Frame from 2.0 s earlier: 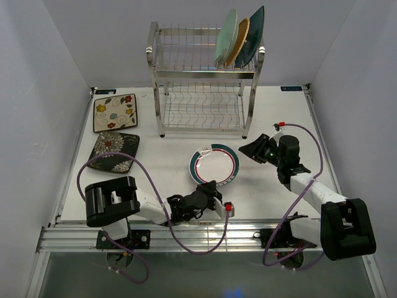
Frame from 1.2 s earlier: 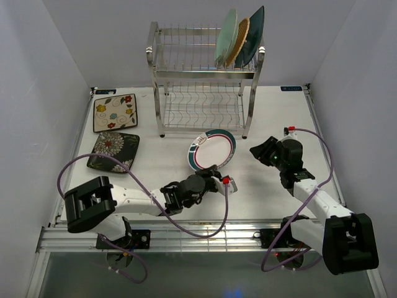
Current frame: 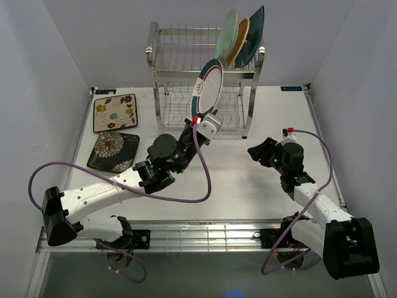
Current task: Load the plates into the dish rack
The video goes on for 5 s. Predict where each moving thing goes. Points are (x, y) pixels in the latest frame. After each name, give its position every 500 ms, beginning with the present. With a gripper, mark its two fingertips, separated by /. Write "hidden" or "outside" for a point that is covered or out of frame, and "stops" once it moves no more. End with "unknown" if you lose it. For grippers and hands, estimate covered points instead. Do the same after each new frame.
round white plate with green and red rim: (207, 91) (211, 59) (214, 29) (220, 7) (216, 6) (211, 14) (212, 23) (215, 30) (219, 35) stops
robot's left gripper: (216, 108)/(216, 108) (220, 84)/(220, 84) (219, 51)/(219, 51) (225, 26)/(225, 26) (221, 27)/(222, 27) (212, 26)/(212, 27) (213, 31)/(213, 31) (216, 34)/(216, 34) (225, 40)/(225, 40) (208, 35)/(229, 42) (186, 49)/(210, 59)

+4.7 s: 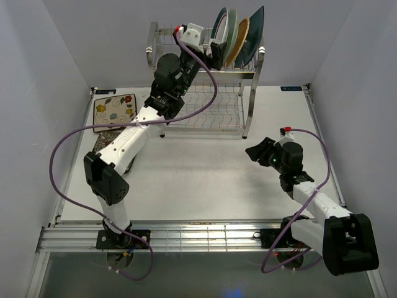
robot's left gripper: (201, 34)/(225, 42) (171, 70)/(195, 81) (147, 114)/(171, 126) (139, 135)/(158, 145) (130, 143)/(147, 154) (122, 154)/(138, 166) (117, 160)/(130, 172) (120, 162)/(131, 172) (123, 164)/(132, 173) (126, 168)/(131, 173) (128, 171)/(130, 173)

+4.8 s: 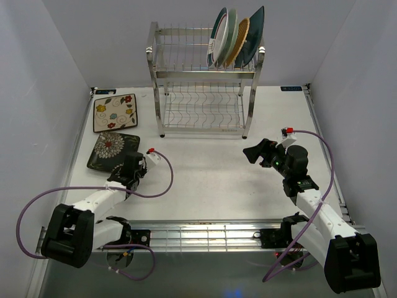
robot's left gripper: (128, 170)/(130, 171) (129, 171)/(131, 172) (130, 166)/(132, 168) (132, 168)/(134, 170) (136, 169)/(137, 171) (136, 169)/(138, 171) (136, 169)/(138, 171) (135, 168)/(140, 173) (135, 168)/(139, 172) stops

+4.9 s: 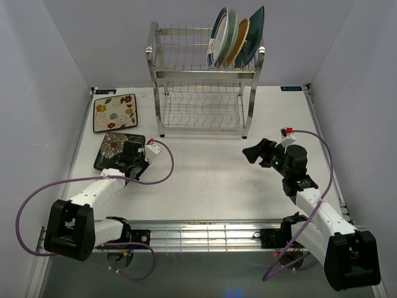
black square floral plate: (120, 153) (121, 154) (122, 154) (125, 156) (128, 158) stops
robot's left gripper: (135, 169)/(137, 170) (135, 169)/(136, 170) (139, 169)/(140, 170) (141, 171)/(142, 172) (143, 174)/(144, 175) (142, 174)/(144, 176) (140, 171)/(146, 178) (138, 166)/(149, 177) (134, 165)/(148, 180) (132, 173)/(145, 189) (131, 172)/(145, 187)

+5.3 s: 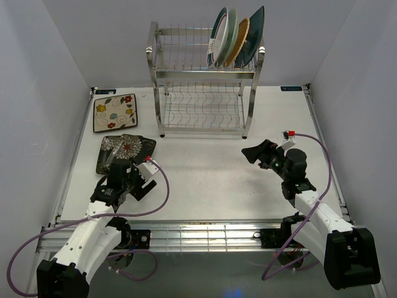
black square floral plate: (130, 158) (130, 158) (130, 158) (130, 158) (130, 158) (129, 158) (127, 156) (127, 155) (127, 154) (128, 152) (129, 146)
robot's left gripper: (132, 172)/(145, 187) (131, 171)/(145, 186) (129, 167)/(143, 182) (129, 169)/(142, 184) (131, 171)/(140, 181) (134, 172)/(136, 175) (134, 167)/(136, 170) (135, 160)/(137, 161) (136, 156)/(138, 158) (135, 151)/(137, 153) (135, 143)/(137, 144)

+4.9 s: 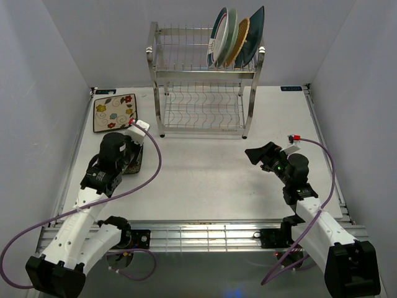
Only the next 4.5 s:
black square floral plate: (129, 147) (131, 142) (134, 133) (139, 121) (152, 103) (162, 83) (170, 67) (175, 57) (173, 52) (168, 43)
robot's left gripper: (135, 144)/(137, 145) (136, 136)/(138, 138) (140, 125)/(142, 127) (142, 105)/(144, 107) (153, 82)/(155, 83) (163, 54)/(166, 55) (168, 36)/(169, 36) (176, 27)/(177, 27) (175, 20)/(176, 20) (165, 5)/(167, 5)
robot's right gripper: (246, 150)/(258, 154) (246, 150)/(258, 154) (246, 150)/(258, 154) (246, 150)/(257, 155) (245, 151)/(257, 156) (244, 151)/(255, 156) (244, 150)/(255, 155) (232, 147)/(234, 148) (190, 122)/(190, 122) (165, 114)/(165, 113)

